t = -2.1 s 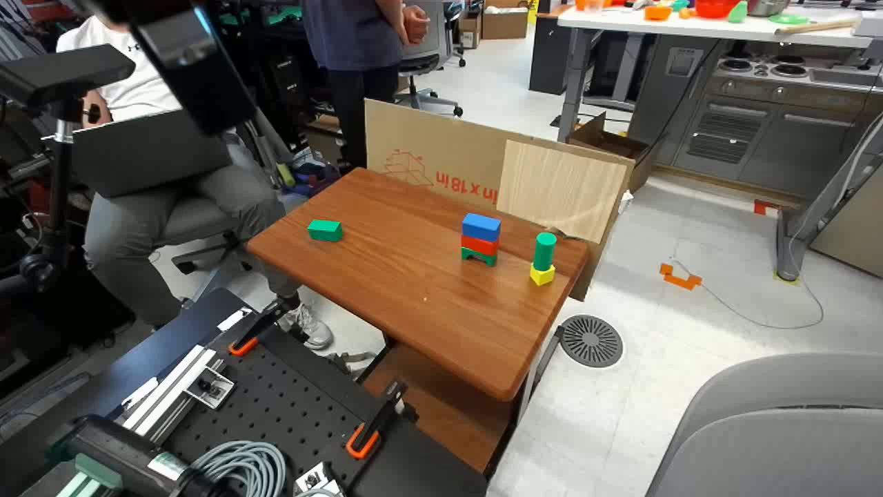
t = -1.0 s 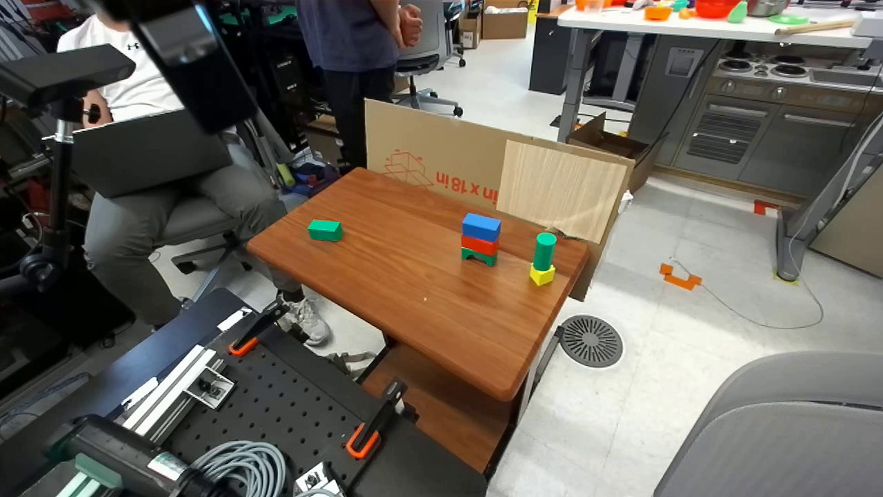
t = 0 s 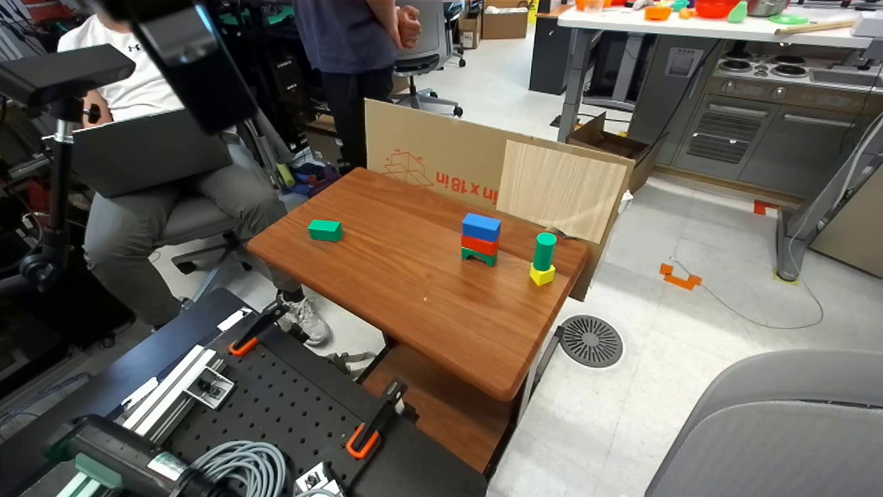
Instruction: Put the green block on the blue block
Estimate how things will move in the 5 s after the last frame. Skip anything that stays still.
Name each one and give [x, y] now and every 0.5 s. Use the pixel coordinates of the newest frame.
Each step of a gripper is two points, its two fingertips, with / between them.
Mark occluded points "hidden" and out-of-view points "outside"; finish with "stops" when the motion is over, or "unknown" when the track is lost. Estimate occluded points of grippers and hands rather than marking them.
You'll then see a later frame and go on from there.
green rectangular block: [326, 231] [326, 231] [326, 231] [326, 231] [326, 231] [326, 231] [326, 231] [326, 231] [326, 231] [330, 231] [353, 229]
gripper: [242, 125]/[198, 77] [252, 211]/[209, 159] [289, 300]/[253, 259] [305, 312]/[276, 280] [314, 276]/[282, 254] [327, 254]/[294, 236] [331, 236]/[297, 224] [337, 223]/[303, 216] [345, 227]/[311, 223] [342, 233]/[319, 230] [367, 237]/[343, 233]

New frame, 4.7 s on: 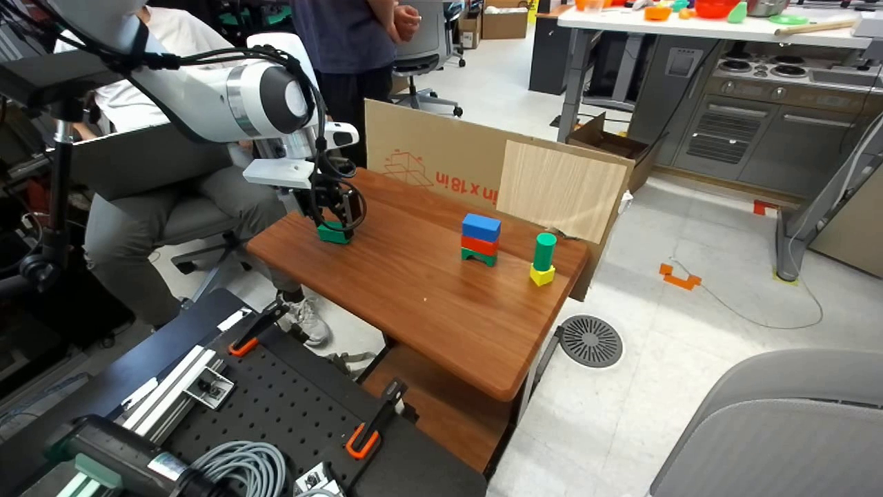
green rectangular block: [334, 232] [370, 227] [391, 216] [410, 204] [435, 211] [461, 219] [476, 215] [482, 208] [483, 206] [475, 208] [475, 208]
gripper: [349, 235]/[325, 232] [387, 234]/[362, 228] [408, 212]/[380, 204] [428, 209]/[398, 198] [458, 223]/[426, 211] [482, 231]/[450, 219] [504, 229]/[471, 217] [503, 215]/[471, 205] [503, 215]/[472, 206] [494, 217]/[464, 209] [501, 211]/[458, 200]

